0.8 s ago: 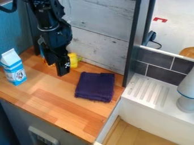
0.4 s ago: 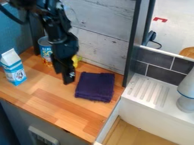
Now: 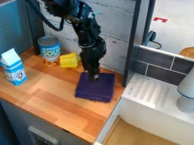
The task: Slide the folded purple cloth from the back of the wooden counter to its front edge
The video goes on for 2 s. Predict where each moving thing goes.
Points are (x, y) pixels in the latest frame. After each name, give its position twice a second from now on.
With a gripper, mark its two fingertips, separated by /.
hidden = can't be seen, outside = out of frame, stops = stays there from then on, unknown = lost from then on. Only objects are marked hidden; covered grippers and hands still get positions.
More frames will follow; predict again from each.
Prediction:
folded purple cloth: (95, 87) (95, 87) (93, 89) (82, 102) (75, 115)
black robot gripper: (87, 70)/(94, 81) (91, 77)/(98, 89) (91, 84)/(98, 96) (81, 97)/(88, 112) (74, 109)/(80, 126)

